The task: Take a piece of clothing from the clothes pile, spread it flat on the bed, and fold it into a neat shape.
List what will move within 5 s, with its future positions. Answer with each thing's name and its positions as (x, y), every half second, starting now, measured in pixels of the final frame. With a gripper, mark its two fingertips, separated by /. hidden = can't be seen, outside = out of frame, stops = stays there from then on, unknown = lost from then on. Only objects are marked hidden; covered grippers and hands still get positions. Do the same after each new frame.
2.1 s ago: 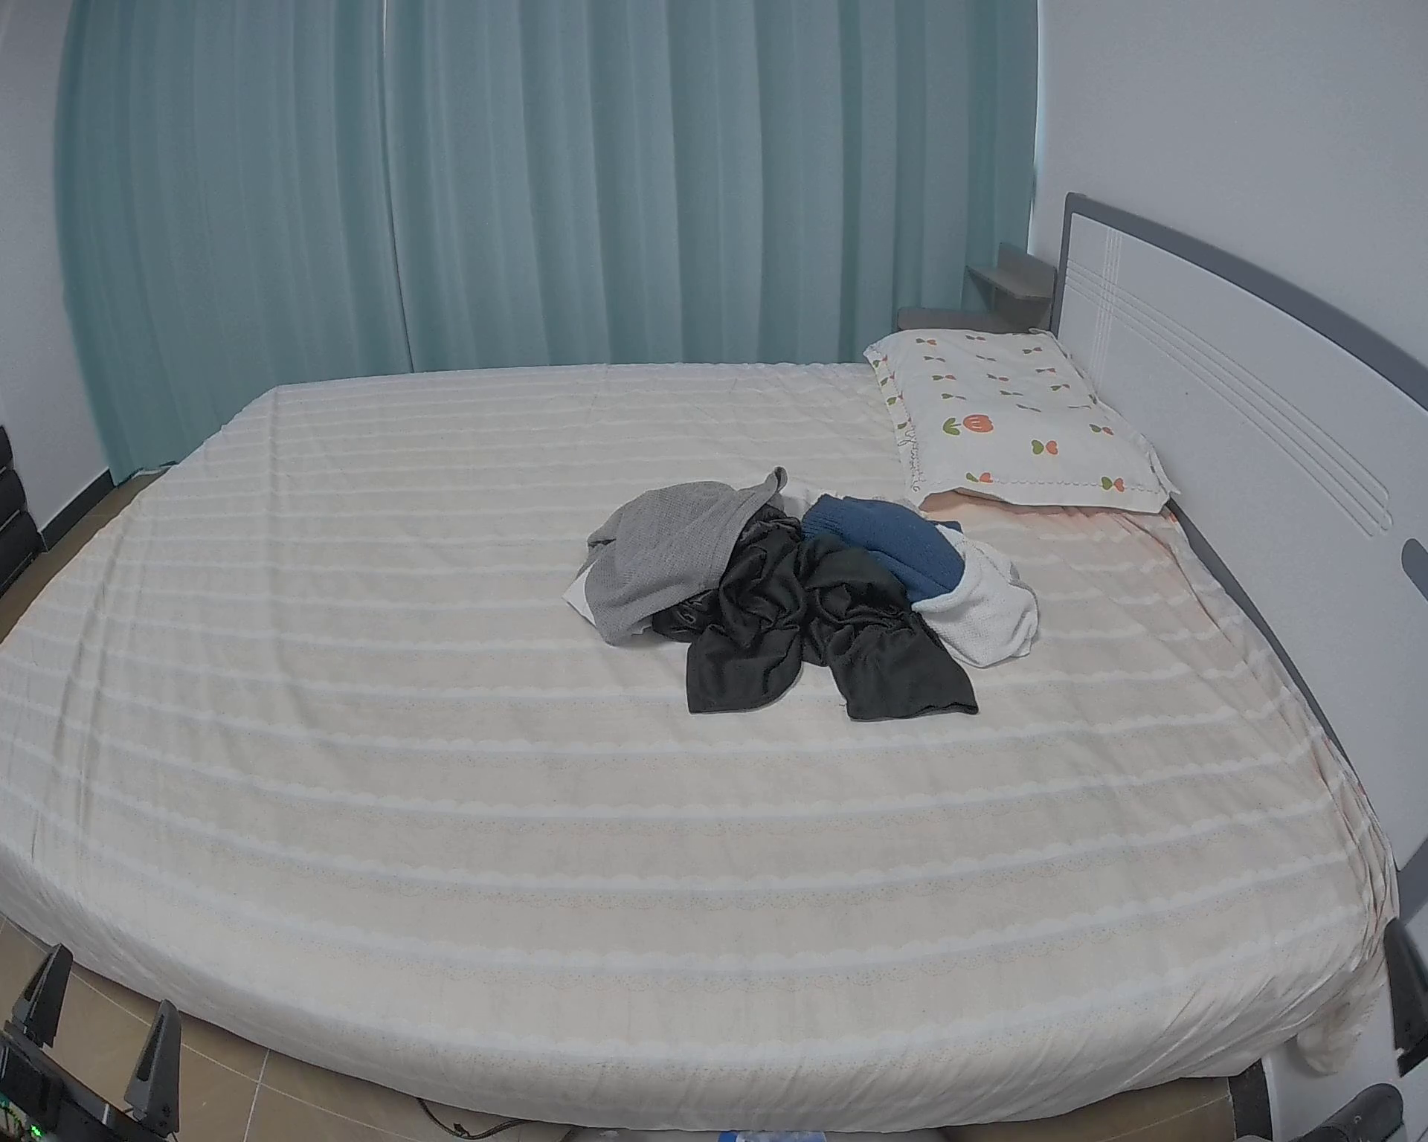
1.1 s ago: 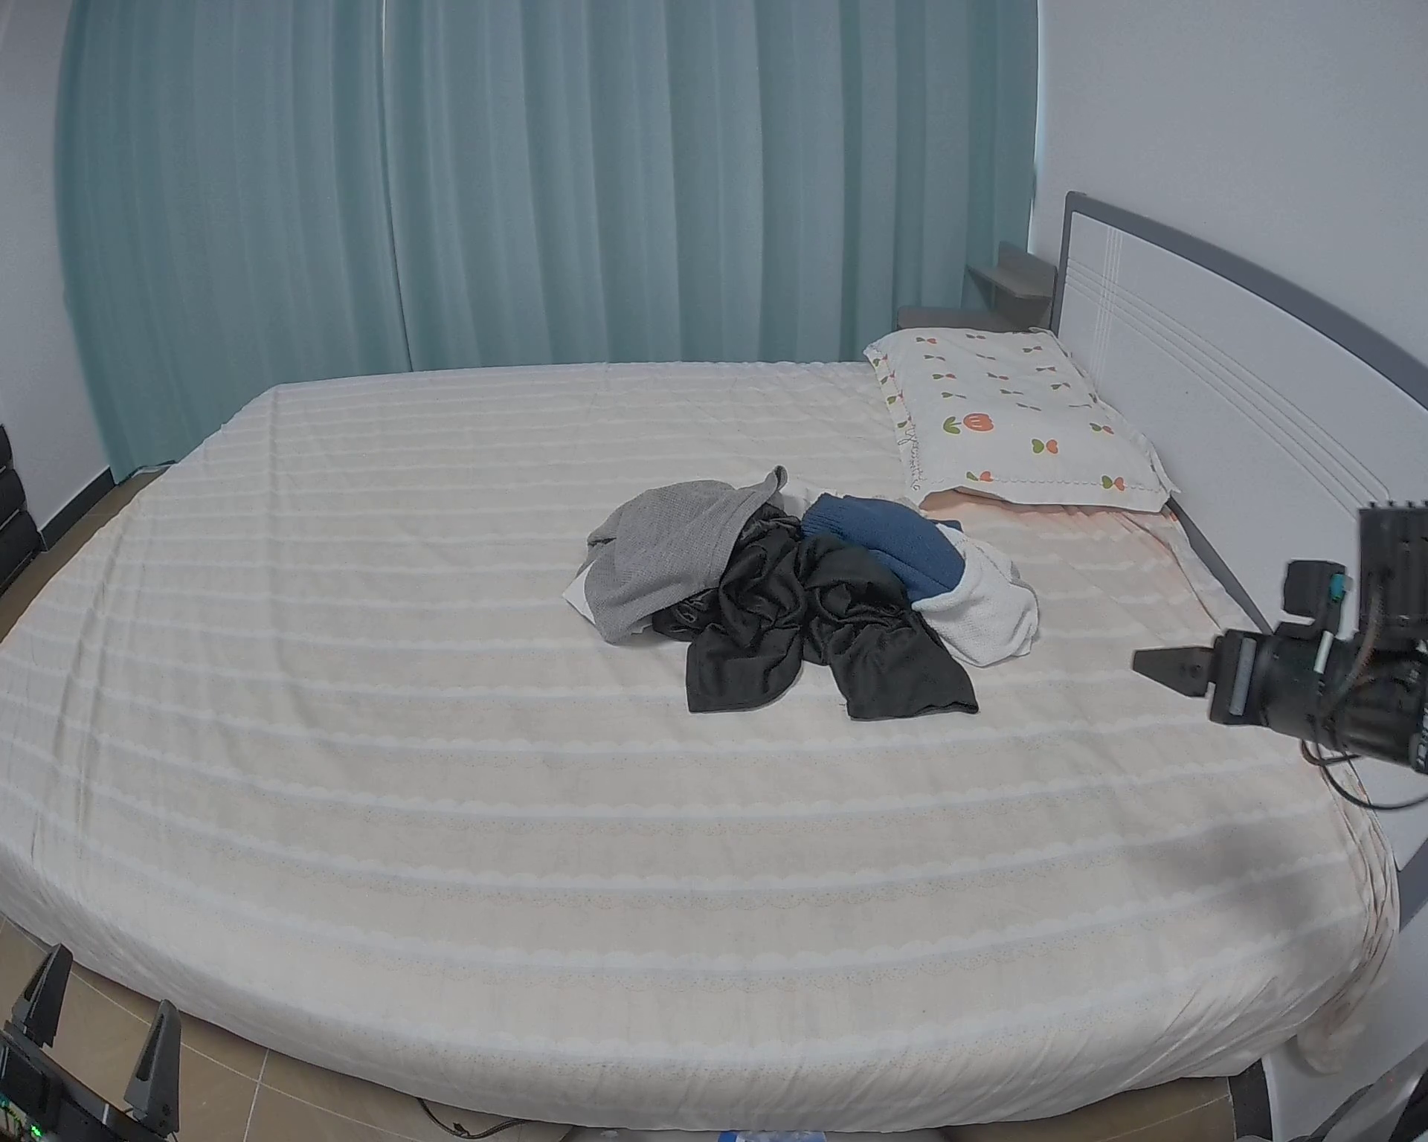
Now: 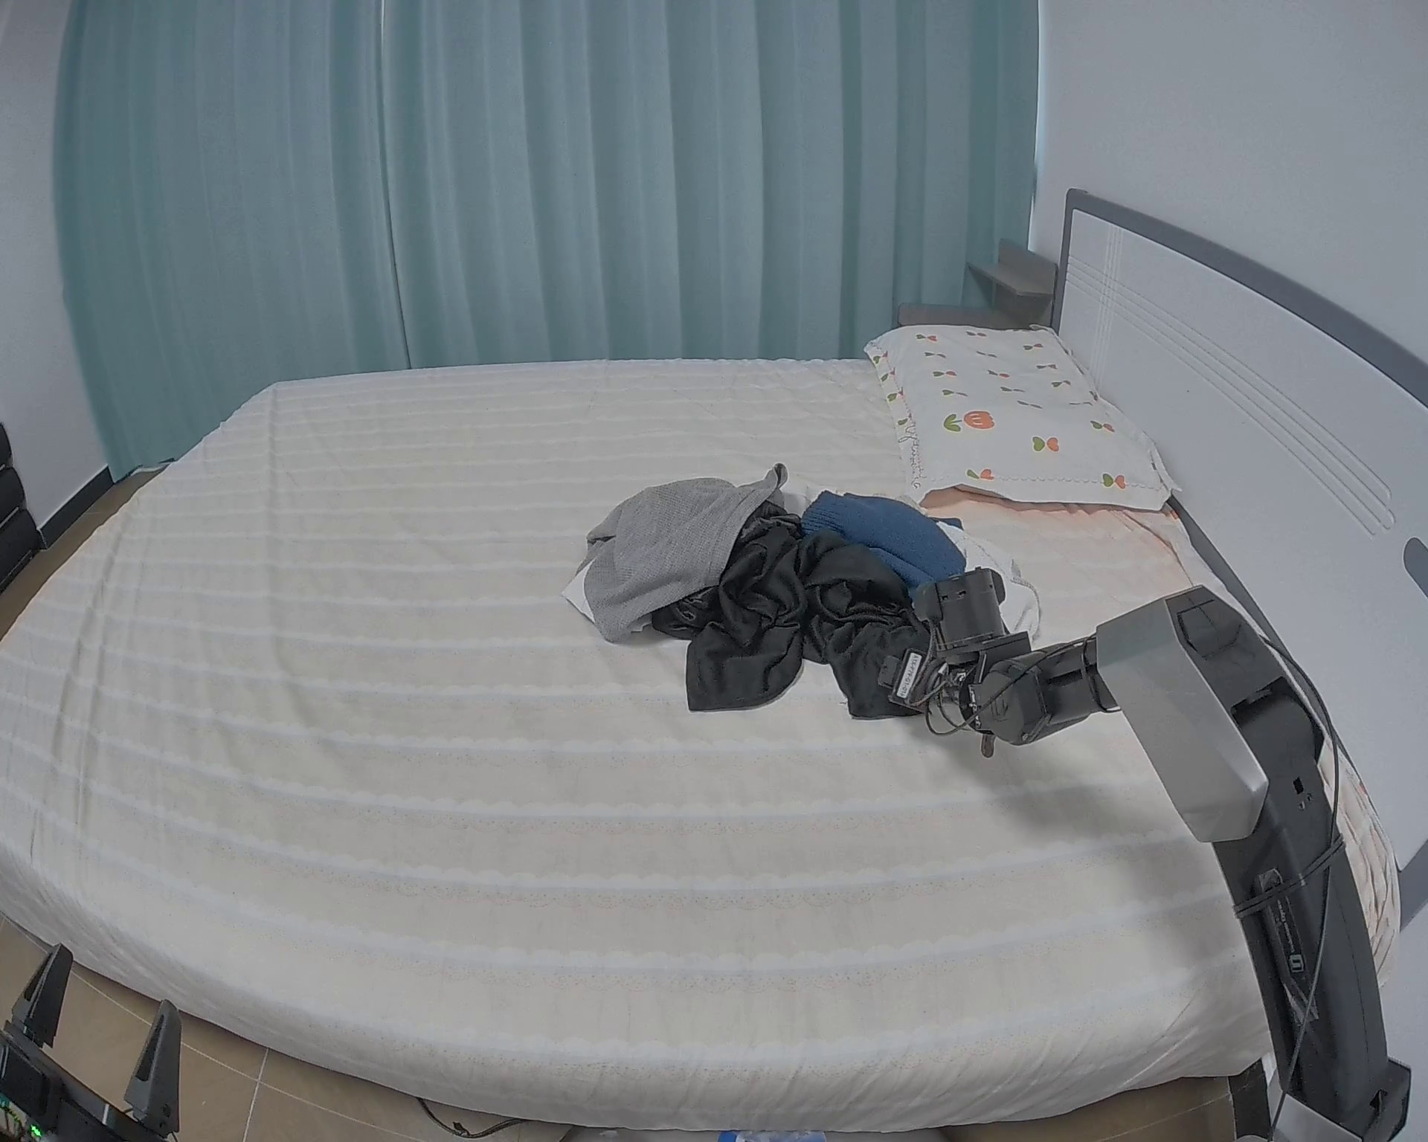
black T-shirt: (821, 620) (819, 618) (817, 616) (821, 633) (895, 658) (968, 682) (992, 695) (984, 693) (982, 652) (964, 631) (949, 606)
robot's left gripper: (70, 950)/(170, 1006) (69, 950)/(170, 1006) (69, 950)/(170, 1006) (70, 950)/(170, 1006) (69, 950)/(170, 1006) (42, 924)/(134, 979) (133, 869)/(227, 942) (320, 844)/(421, 898) (521, 820)/(631, 845) (630, 830)/(740, 855) (677, 816)/(785, 840)
robot's right gripper: (893, 668)/(974, 697) (925, 684)/(941, 689) (938, 682)/(943, 683) (974, 719)/(980, 722) (1087, 602)/(1091, 606) (1151, 474)/(1153, 480) (1137, 474)/(1139, 480) (1108, 482)/(1110, 487) (1111, 340)/(1113, 347) (1057, 303)/(1060, 310) (1031, 237)/(1033, 246)

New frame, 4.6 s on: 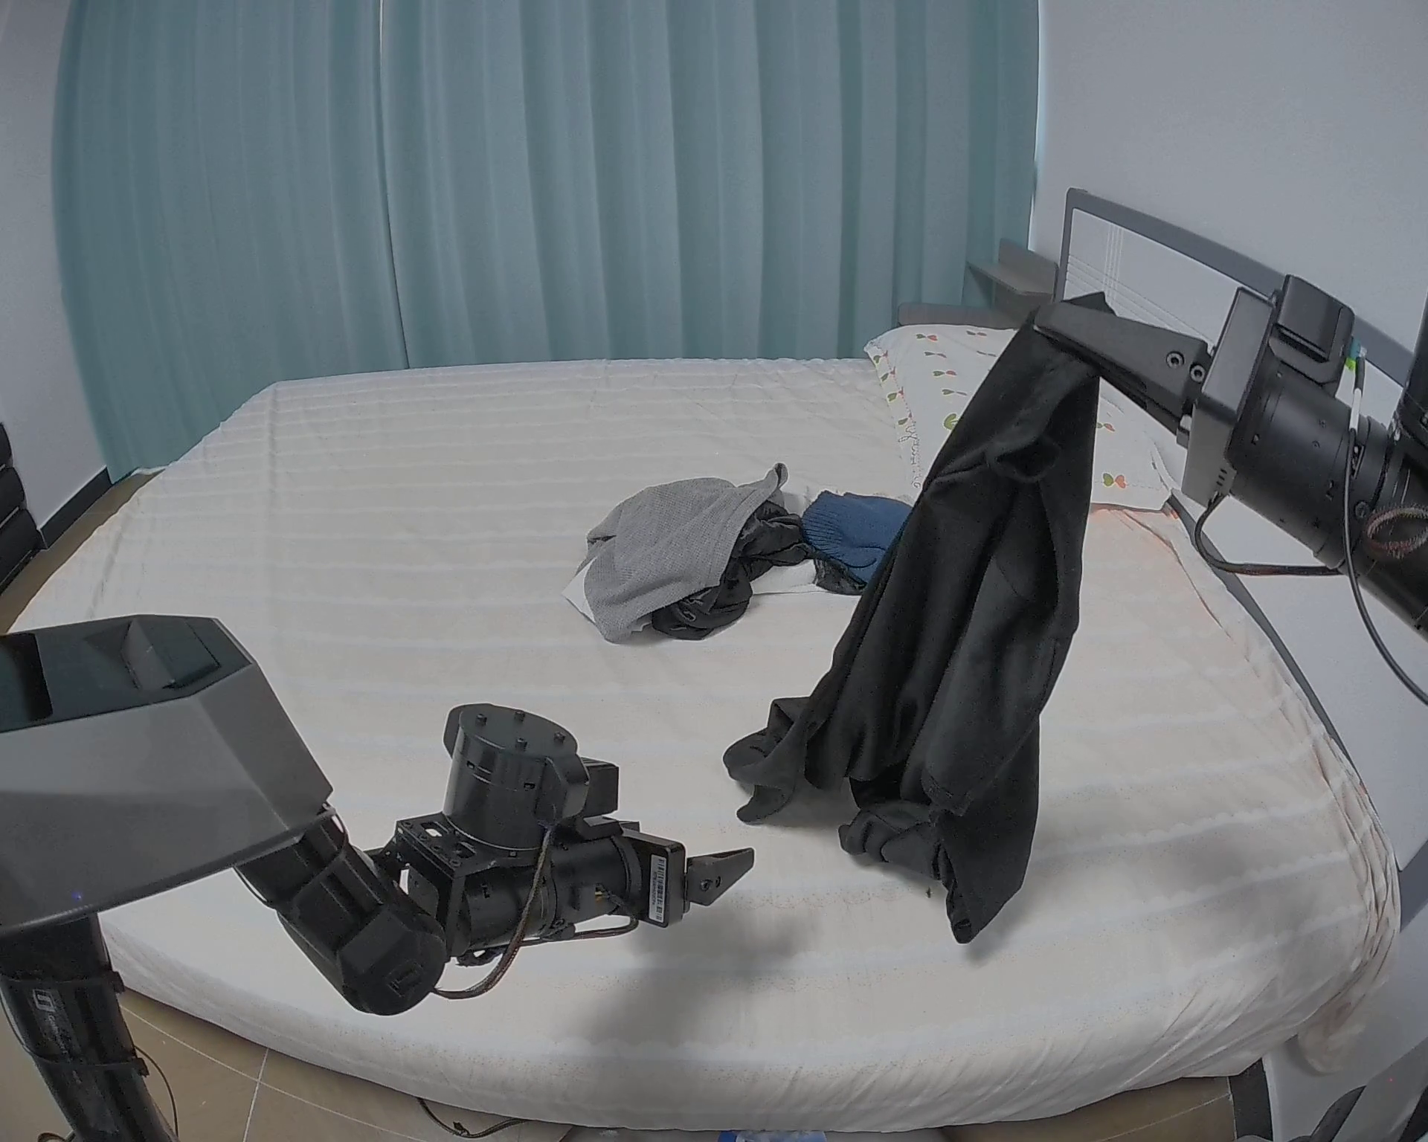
black T-shirt: (959, 629) (946, 600) (926, 589) (929, 640) (932, 690) (897, 666) (852, 762) (836, 796) (838, 791) (843, 784) (855, 779)
robot's left gripper: (638, 828)/(749, 854) (686, 815)/(793, 837) (701, 794)/(810, 806) (727, 805)/(735, 805) (652, 731)/(659, 729) (589, 525)/(596, 519) (606, 725)/(613, 720) (605, 789)/(611, 783) (604, 776)/(610, 771) (585, 753)/(590, 748) (570, 737)/(575, 731)
robot's right gripper: (1057, 280)/(1059, 287) (1020, 228)/(1022, 237) (1007, 184)/(1009, 193) (1036, 238)/(1039, 246) (1062, 328)/(1065, 334) (1093, 319)/(1096, 325) (1024, 570)/(1027, 576) (975, 636)/(978, 641) (984, 624)/(988, 629) (1028, 631)/(1031, 636) (1040, 627)/(1044, 632)

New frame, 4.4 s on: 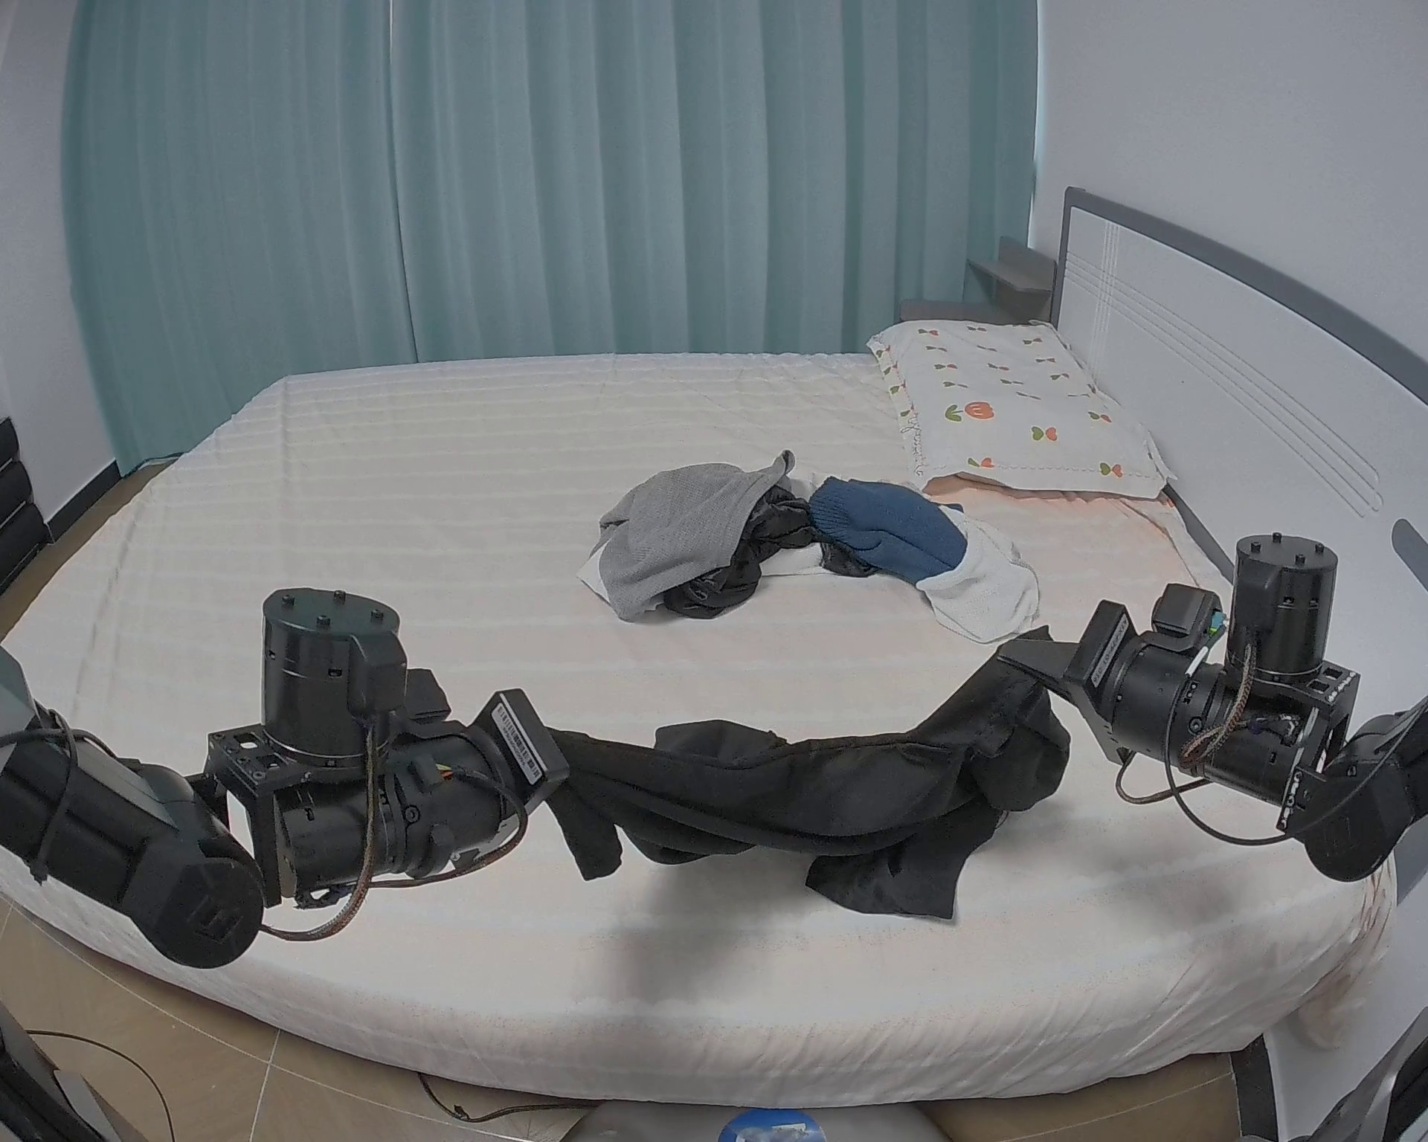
black T-shirt: (841, 785) (852, 780) (864, 775) (861, 772) (848, 774) (848, 780) (848, 791) (850, 810) (823, 794) (809, 640) (832, 594)
robot's left gripper: (589, 757)/(595, 752) (572, 740)/(577, 734) (558, 718)/(563, 712) (535, 692)/(540, 685) (524, 678)/(529, 671) (520, 673)/(525, 666) (520, 676)/(524, 669) (532, 718)/(537, 711) (509, 723)/(515, 716) (453, 475)/(459, 464) (512, 417)/(518, 408)
robot's right gripper: (1019, 636)/(1022, 641) (1041, 627)/(1045, 632) (1042, 594)/(1046, 600) (1050, 586)/(1053, 591) (1049, 580)/(1052, 585) (1045, 575)/(1049, 580) (1042, 582)/(1045, 587) (1050, 620)/(1053, 625) (1126, 611)/(1129, 617) (1260, 229)/(1262, 239) (1189, 198)/(1192, 206)

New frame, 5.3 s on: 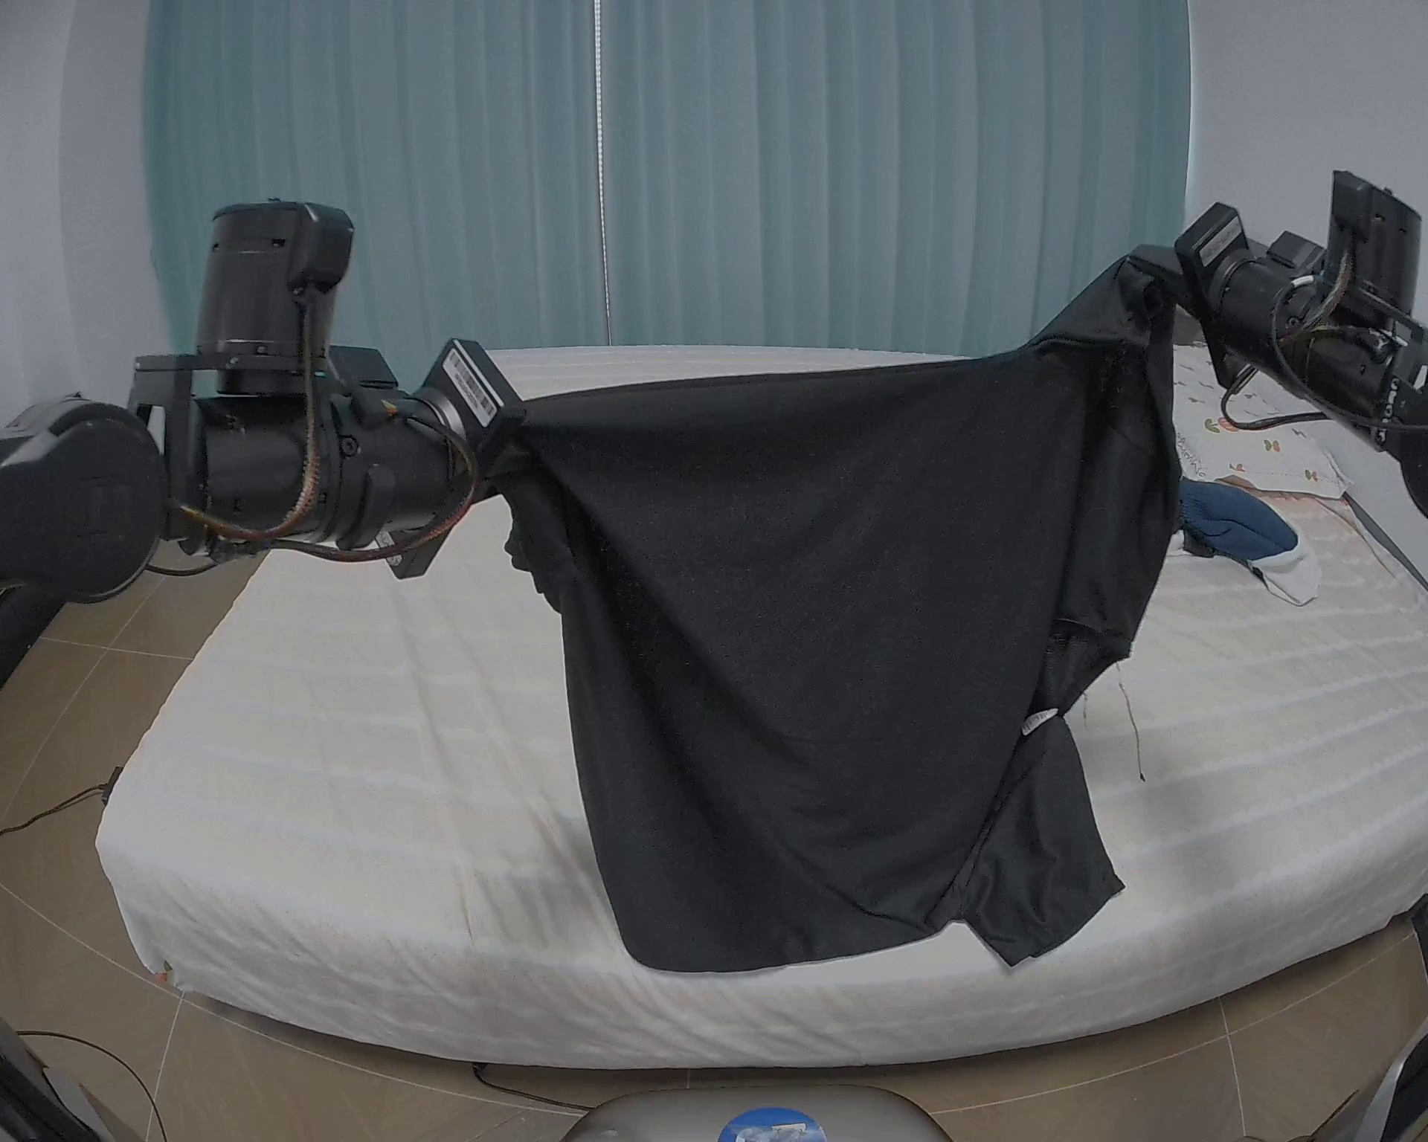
black T-shirt: (848, 631) (848, 745) (837, 807) (832, 818) (827, 828) (823, 834) (821, 836) (821, 835) (817, 810) (814, 786) (769, 778)
robot's left gripper: (554, 477)/(560, 468) (623, 570)/(629, 564) (631, 627)/(638, 619) (583, 706)/(645, 632) (555, 654)/(619, 587) (532, 719)/(608, 672) (515, 751)/(596, 702) (489, 834)/(568, 769) (483, 904)/(556, 836) (505, 901)/(568, 819) (503, 902)/(567, 822)
robot's right gripper: (1138, 260)/(1141, 268) (1069, 386)/(1072, 392) (1029, 509)/(1034, 516) (1002, 568)/(1050, 633) (1044, 599)/(1091, 667) (1056, 647)/(1102, 715) (1059, 708)/(1109, 772) (1074, 769)/(1129, 825) (1078, 815)/(1135, 862) (1071, 821)/(1129, 867) (1067, 824)/(1125, 870)

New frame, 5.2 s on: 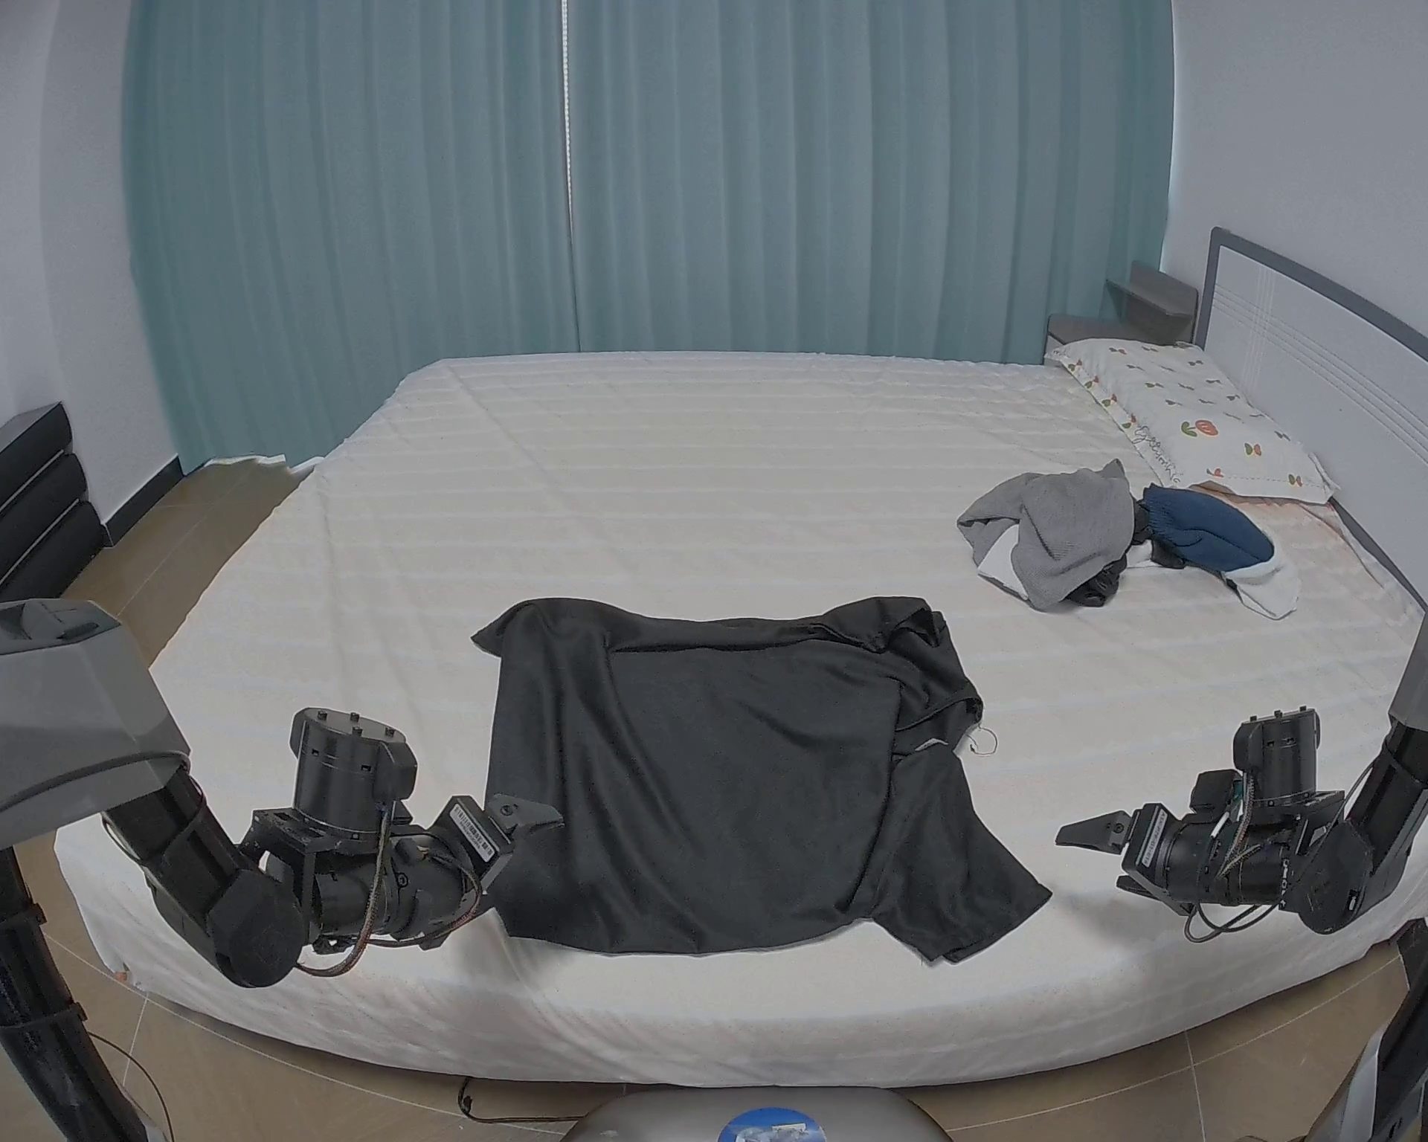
black T-shirt: (741, 778) (732, 787) (731, 785) (730, 783) (728, 781) (727, 785) (727, 808) (725, 843) (726, 846) (737, 848) (775, 851)
robot's left gripper: (485, 898)/(550, 820) (461, 936)/(538, 875) (486, 914)/(544, 868) (485, 898)/(490, 894) (479, 892)/(483, 889) (479, 895)/(483, 891) (452, 940)/(457, 937) (441, 987)/(450, 985) (401, 965)/(502, 933) (382, 929)/(476, 886) (395, 923)/(484, 871)
robot's right gripper: (1062, 828)/(1121, 873) (1054, 838)/(1114, 881) (1048, 843)/(1108, 886) (987, 861)/(1051, 905) (958, 876)/(1025, 923) (1005, 909)/(1010, 912) (1045, 987)/(1050, 989) (1023, 1036)/(1066, 1041) (1001, 910)/(1080, 944) (1017, 875)/(1085, 921) (1025, 851)/(1090, 903)

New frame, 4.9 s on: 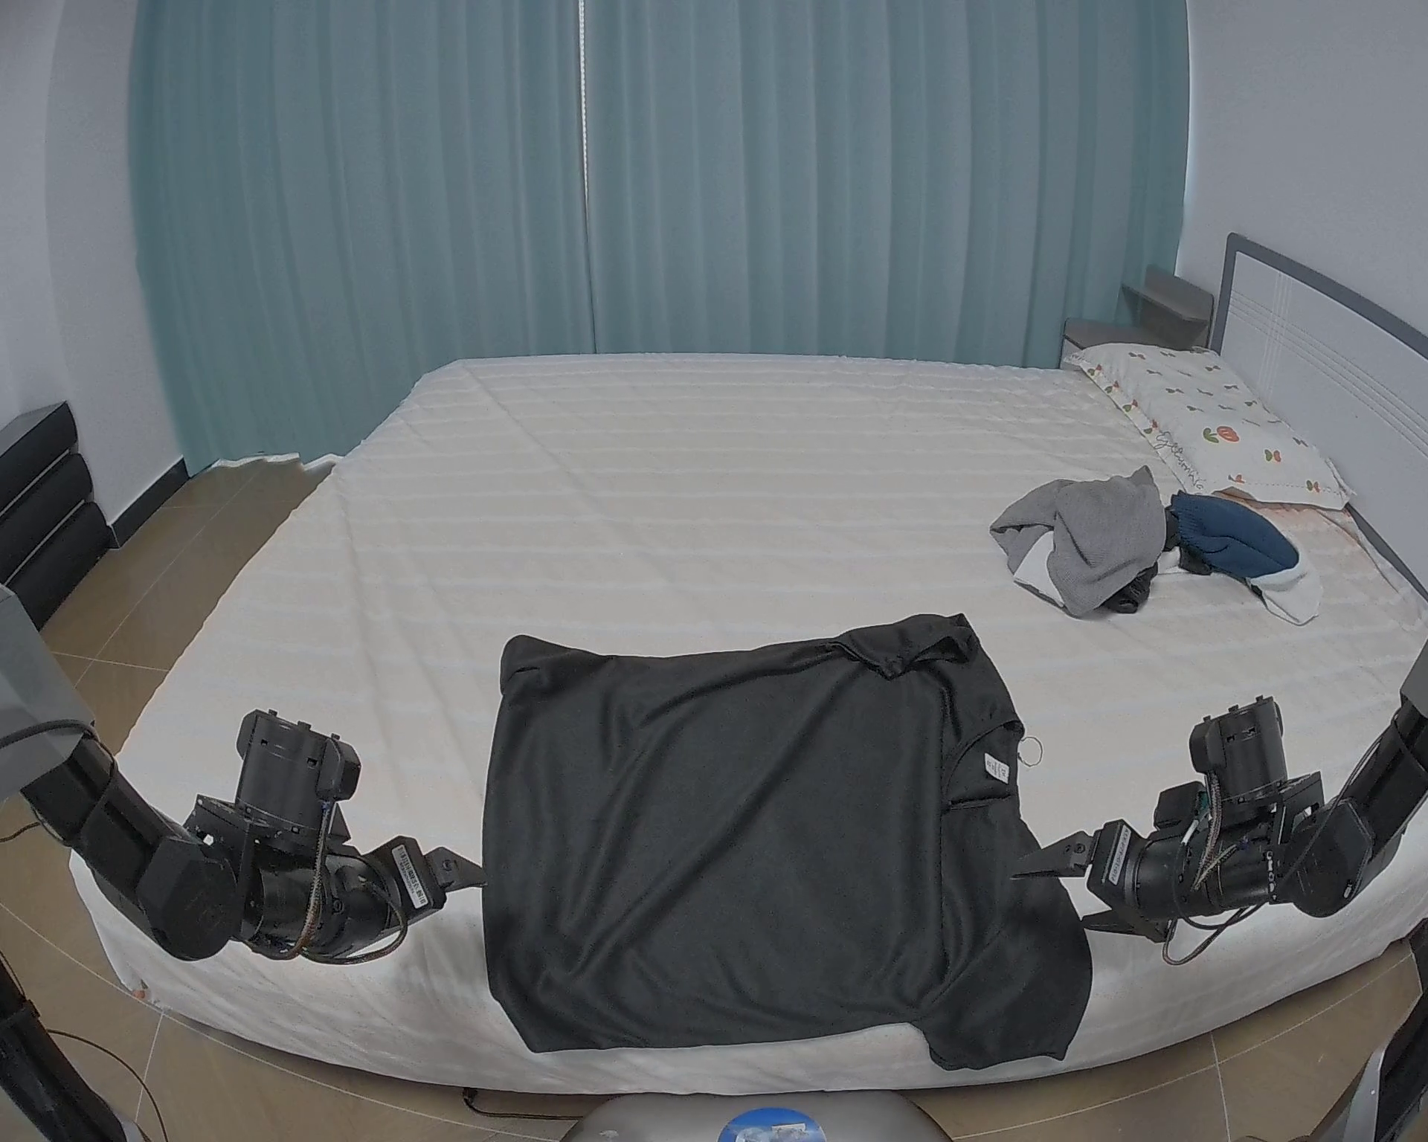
black T-shirt: (774, 850) (779, 854) (779, 854) (782, 852) (785, 850) (787, 852) (788, 852) (788, 852) (791, 852) (792, 868) (792, 883)
robot's left gripper: (391, 925)/(481, 877) (404, 922)/(492, 867) (407, 926)/(494, 872) (408, 930)/(496, 876) (408, 931)/(496, 878) (409, 934)/(497, 881) (411, 929)/(498, 875) (410, 924)/(496, 867) (412, 921)/(495, 861) (430, 921)/(509, 854) (431, 914)/(505, 842)
robot's right gripper: (1022, 855)/(1088, 907) (1038, 852)/(1103, 899) (1027, 854)/(1085, 890) (1065, 910)/(1069, 912) (1101, 941)/(1105, 942) (1070, 951)/(1143, 958) (1103, 856)/(1171, 880) (1099, 779)/(1160, 821) (1046, 743)/(1105, 796) (973, 679)/(1033, 743) (917, 646)/(978, 707)

